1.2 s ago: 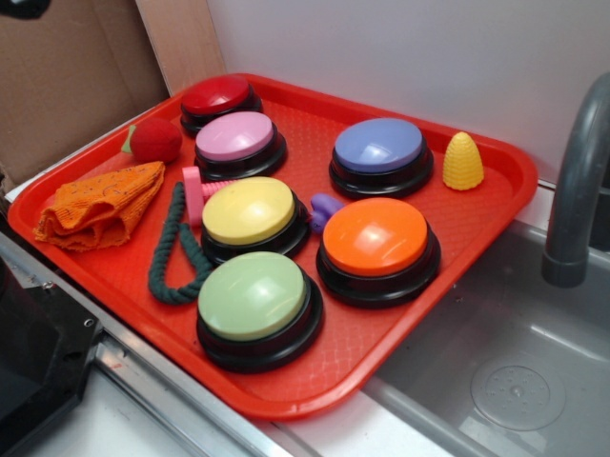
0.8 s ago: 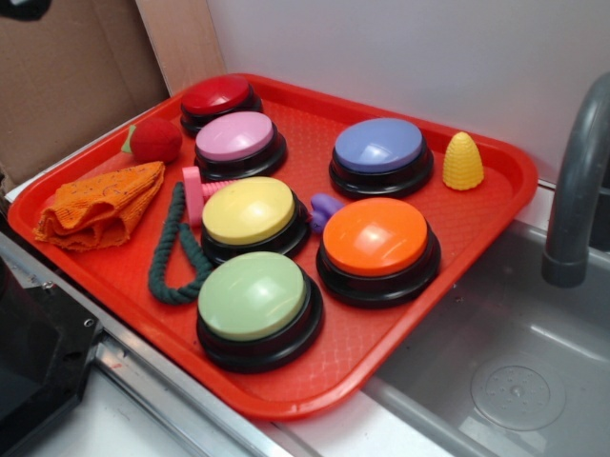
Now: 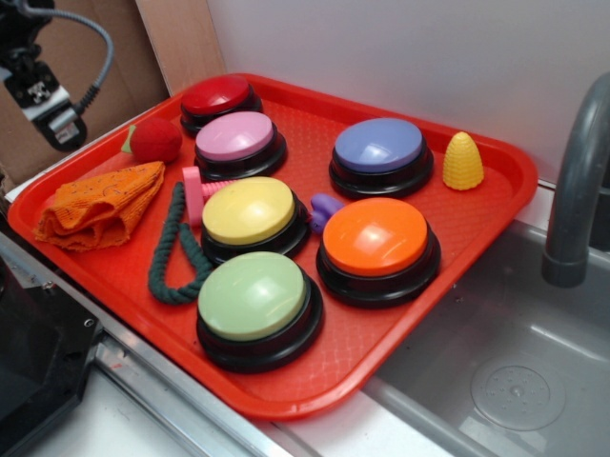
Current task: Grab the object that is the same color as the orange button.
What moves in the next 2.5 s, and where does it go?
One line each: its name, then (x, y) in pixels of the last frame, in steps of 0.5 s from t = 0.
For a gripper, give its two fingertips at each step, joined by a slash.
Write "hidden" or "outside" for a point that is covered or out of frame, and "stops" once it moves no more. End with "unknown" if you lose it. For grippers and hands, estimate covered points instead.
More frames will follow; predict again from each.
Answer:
orange cloth: (100, 206) (100, 206) (100, 207) (100, 208) (98, 210) (88, 191)
robot's right gripper: (47, 103)/(77, 135) (90, 176)/(113, 207) (117, 212)/(136, 248) (115, 225)/(131, 247) (111, 224)/(121, 236) (100, 144)/(112, 150)

